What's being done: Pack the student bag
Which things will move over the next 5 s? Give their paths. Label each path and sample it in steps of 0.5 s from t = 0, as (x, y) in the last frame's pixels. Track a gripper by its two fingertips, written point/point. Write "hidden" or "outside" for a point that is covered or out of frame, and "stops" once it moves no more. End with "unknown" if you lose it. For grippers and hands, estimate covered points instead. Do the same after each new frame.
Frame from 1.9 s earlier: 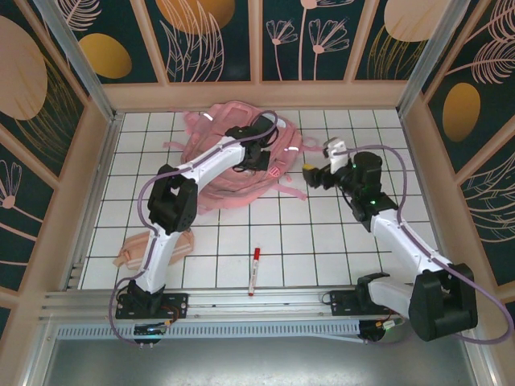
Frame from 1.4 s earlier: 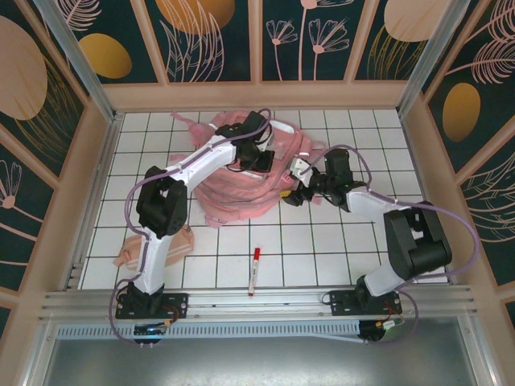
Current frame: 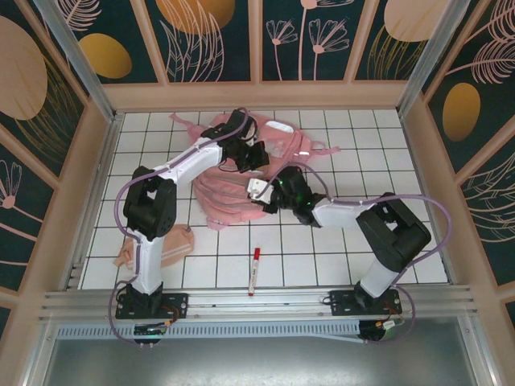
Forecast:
pink backpack: (248, 166) (249, 166) (249, 166) (250, 166) (250, 165) (250, 165) (249, 164) (249, 164) (253, 168) (259, 169) (268, 171)
robot's left gripper: (266, 164)/(266, 164) (272, 152)/(272, 152) (272, 152)/(272, 152) (272, 154)/(272, 154) (266, 155)/(274, 153) (227, 160)/(236, 163) (251, 171)/(258, 178) (251, 169)/(255, 174) (251, 172)/(251, 172) (219, 165)/(219, 165) (228, 170)/(228, 170)
robot's right gripper: (251, 196)/(252, 192) (265, 197)/(268, 184) (269, 184)/(270, 170) (263, 176)/(263, 164) (262, 173)/(262, 173) (264, 170)/(264, 170) (261, 169)/(261, 169) (261, 171)/(261, 171) (268, 171)/(268, 171) (283, 168)/(283, 167) (266, 178)/(270, 164)

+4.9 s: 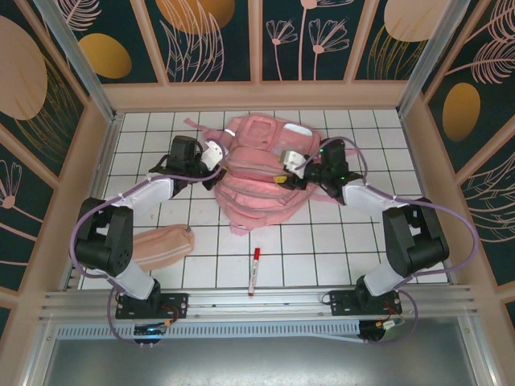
pink backpack: (265, 170) (274, 175) (275, 179) (278, 179) (281, 177) (284, 174) (287, 172) stops
peach pencil case: (157, 247) (157, 247) (157, 247) (157, 247) (157, 247) (157, 247) (157, 247) (157, 247) (156, 242) (153, 231) (200, 175)
robot's left gripper: (225, 170)/(225, 170) (233, 172)/(233, 172) (225, 158)/(225, 158) (235, 172)/(238, 181) (249, 175)/(251, 182) (244, 165)/(244, 165) (231, 153)/(238, 156) (181, 192)/(193, 188) (149, 235)/(174, 219) (168, 225)/(168, 225) (202, 172)/(202, 172)
robot's right gripper: (275, 177)/(279, 163) (261, 173)/(262, 173) (273, 169)/(273, 167) (276, 164)/(277, 163) (277, 166)/(277, 165) (278, 170)/(278, 169) (277, 168)/(279, 159) (246, 188)/(247, 169) (205, 239)/(199, 222) (216, 218)/(214, 201) (217, 180)/(230, 166)

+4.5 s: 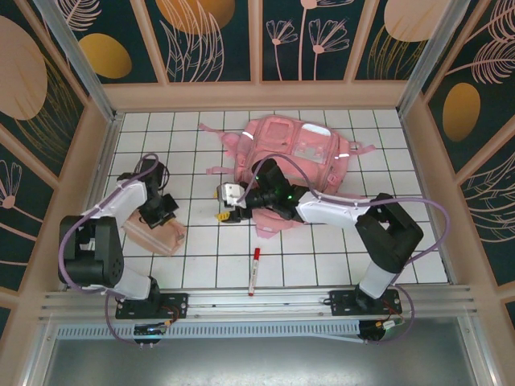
pink backpack: (289, 171) (289, 171) (289, 171) (288, 171) (289, 171) (288, 171) (289, 170) (290, 168) (282, 167) (276, 165) (276, 162)
peach pencil case: (153, 230) (201, 176) (213, 176) (280, 141) (346, 122) (346, 143) (328, 176) (313, 187) (307, 161) (300, 153) (301, 151)
robot's left gripper: (169, 221)/(169, 221) (204, 170)/(204, 170) (217, 167)/(217, 167) (231, 136)/(245, 143) (265, 170)/(269, 194) (272, 167)/(272, 167) (279, 145)/(279, 145) (280, 145)/(280, 145) (274, 160)/(274, 160) (278, 144)/(278, 144) (286, 148)/(286, 148)
robot's right gripper: (216, 216)/(215, 198) (217, 180)/(230, 167) (208, 180)/(214, 177) (289, 150)/(290, 150) (353, 136)/(355, 136) (349, 145)/(350, 145) (330, 190)/(330, 190) (321, 183)/(322, 184) (321, 152)/(322, 154) (302, 152)/(302, 153) (298, 150)/(299, 151)

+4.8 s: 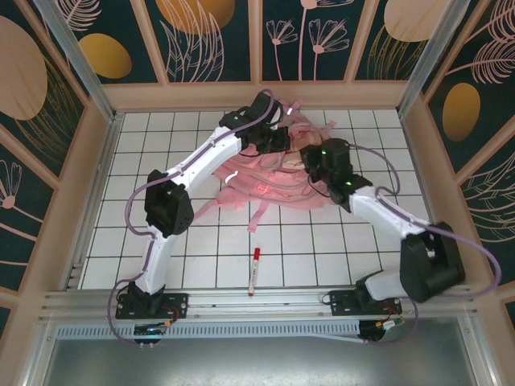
pink backpack: (276, 162) (277, 162) (277, 162) (276, 163) (273, 163) (272, 161) (262, 154) (265, 154) (259, 151) (253, 149) (255, 149)
peach pencil case: (301, 150) (301, 152) (300, 154) (297, 156) (293, 156) (290, 152) (285, 143) (283, 145) (277, 144) (270, 143) (269, 145)
robot's left gripper: (286, 147)/(286, 146) (283, 145)/(283, 145) (284, 145)/(285, 145) (283, 148)/(283, 148) (281, 149)/(282, 149) (282, 147)/(282, 147) (273, 140)/(273, 140) (275, 146)/(275, 146) (272, 146)/(272, 145) (265, 141)/(265, 141) (268, 146)/(269, 146)
robot's right gripper: (303, 151)/(303, 152) (290, 150)/(293, 156) (310, 146)/(318, 156) (299, 160)/(305, 166) (298, 164)/(298, 164) (294, 155)/(294, 155) (280, 143)/(281, 149) (289, 154)/(294, 161) (268, 157)/(268, 157) (253, 151)/(253, 151) (272, 151)/(277, 160)

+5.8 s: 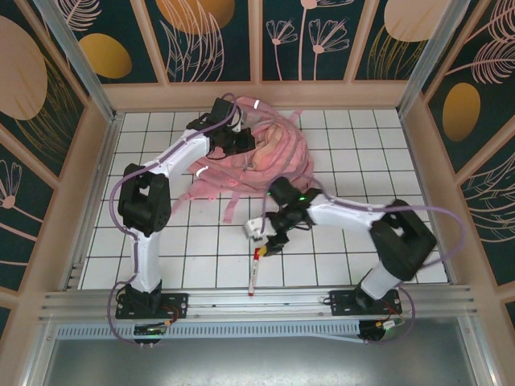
pink backpack: (257, 150) (254, 152) (251, 153) (247, 156) (248, 158) (252, 157) (253, 158) (251, 156) (253, 155) stops
white marker with red cap: (254, 271) (252, 272) (258, 217) (262, 168) (259, 147) (261, 148) hidden hidden hidden hidden hidden
robot's left gripper: (252, 147)/(252, 147) (248, 152)/(248, 152) (247, 153)/(248, 153) (248, 149)/(249, 149) (252, 151)/(252, 151) (254, 149)/(254, 149) (276, 152)/(283, 153) (240, 141)/(248, 146) (238, 162)/(241, 178) (249, 171)/(248, 173) (258, 169)/(258, 169)
robot's right gripper: (259, 253)/(252, 236) (260, 271)/(254, 264) (263, 225)/(263, 224) (264, 164)/(264, 165) (258, 148)/(258, 149) (268, 142)/(272, 150) (297, 149)/(312, 156) (287, 154)/(303, 161) (278, 161)/(280, 162) (278, 158)/(282, 160) (290, 168)/(301, 171)

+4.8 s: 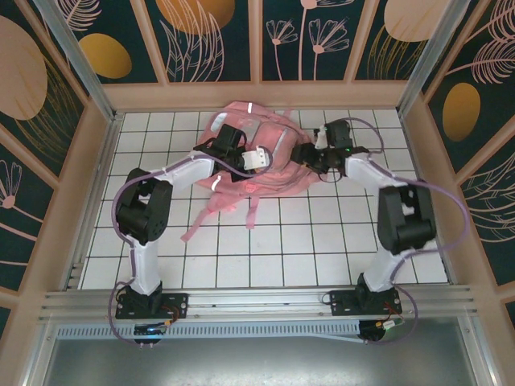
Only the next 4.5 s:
pink backpack: (257, 152) (256, 157) (254, 163) (251, 169) (236, 171) (226, 170) (229, 175) (239, 170) (261, 162) (265, 165)
robot's left gripper: (255, 169)/(255, 169) (264, 176)/(264, 176) (262, 176)/(262, 176) (261, 175)/(261, 175) (234, 188)/(234, 188) (227, 179)/(227, 179) (228, 183)/(228, 183) (230, 184)/(230, 184) (210, 158)/(217, 161) (229, 174)/(235, 170)
robot's right gripper: (291, 158)/(301, 163) (266, 184)/(273, 185) (268, 177)/(271, 178) (279, 175)/(279, 175) (297, 178)/(297, 178) (260, 191)/(269, 186) (262, 185)/(262, 185) (275, 186)/(275, 186) (252, 185)/(252, 185) (242, 189)/(242, 189)

